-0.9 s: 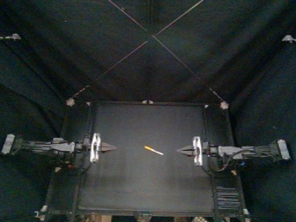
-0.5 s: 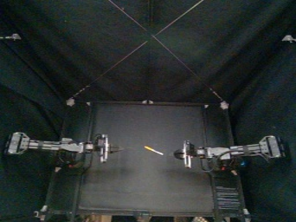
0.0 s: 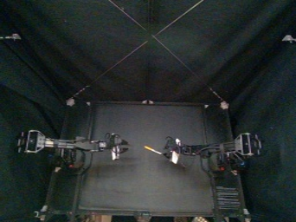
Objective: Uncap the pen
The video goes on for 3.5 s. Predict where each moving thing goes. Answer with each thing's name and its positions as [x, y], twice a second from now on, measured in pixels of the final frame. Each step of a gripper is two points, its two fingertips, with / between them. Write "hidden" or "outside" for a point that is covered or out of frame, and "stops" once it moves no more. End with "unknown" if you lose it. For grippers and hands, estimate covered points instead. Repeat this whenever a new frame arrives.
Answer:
white pen body with orange tip: [155, 151] [155, 151] [155, 151] [151, 151] [149, 152] [151, 152] [154, 152] [156, 152]
orange pen cap: [148, 148] [148, 148] [147, 149] [142, 150] [139, 150] [138, 150] [136, 149] [135, 149]
robot's left gripper: [130, 143]/[131, 151] [134, 142]/[135, 153] [136, 143]/[136, 154] [140, 144]/[139, 155] [141, 146]/[140, 156] [141, 148]/[141, 154] [140, 148]/[140, 153] [135, 148]/[135, 153]
robot's right gripper: [166, 158]/[168, 150] [163, 161]/[165, 151] [163, 158]/[164, 154] [157, 156]/[158, 152] [156, 158]/[156, 153] [156, 158]/[156, 153] [159, 157]/[159, 153] [166, 157]/[167, 152]

